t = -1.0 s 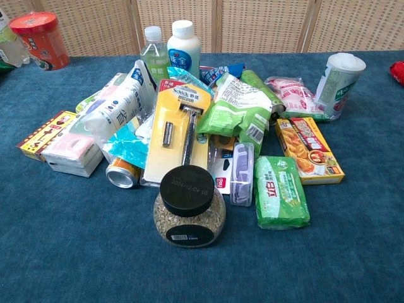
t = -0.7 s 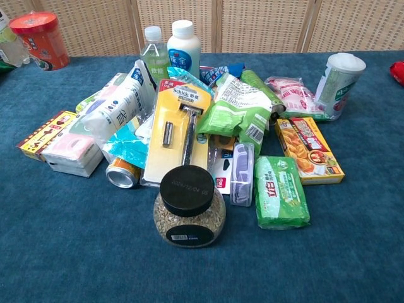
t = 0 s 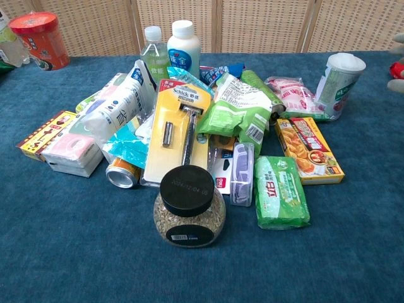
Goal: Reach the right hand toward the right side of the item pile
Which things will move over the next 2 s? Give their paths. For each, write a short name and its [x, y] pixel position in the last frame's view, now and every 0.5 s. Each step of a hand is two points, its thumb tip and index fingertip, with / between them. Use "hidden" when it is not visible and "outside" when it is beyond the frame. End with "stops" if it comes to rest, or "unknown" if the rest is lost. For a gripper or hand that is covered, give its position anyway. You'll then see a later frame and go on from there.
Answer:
green cup with white lid: [338, 86] [338, 86] [338, 86] [340, 88] [357, 55]
right robot hand: [388, 85]/[393, 39] [364, 83]/[371, 47] [342, 88]/[347, 58] [327, 80]/[329, 66] [343, 36]/[343, 29]

